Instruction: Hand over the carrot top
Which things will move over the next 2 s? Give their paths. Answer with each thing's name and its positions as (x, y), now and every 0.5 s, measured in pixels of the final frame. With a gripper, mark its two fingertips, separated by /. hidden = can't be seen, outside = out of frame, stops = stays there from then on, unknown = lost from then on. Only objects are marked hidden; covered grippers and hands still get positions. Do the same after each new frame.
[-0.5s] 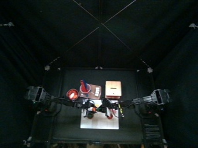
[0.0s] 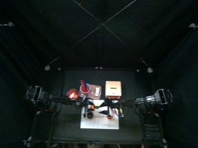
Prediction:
orange toy carrot top with green leaves: (94, 107) (83, 99) (79, 97) (76, 95) (73, 94)
robot's left gripper: (95, 105)/(95, 111) (84, 98)/(85, 103) (75, 92)/(78, 96) (73, 93)/(76, 96) (73, 92)/(76, 96)

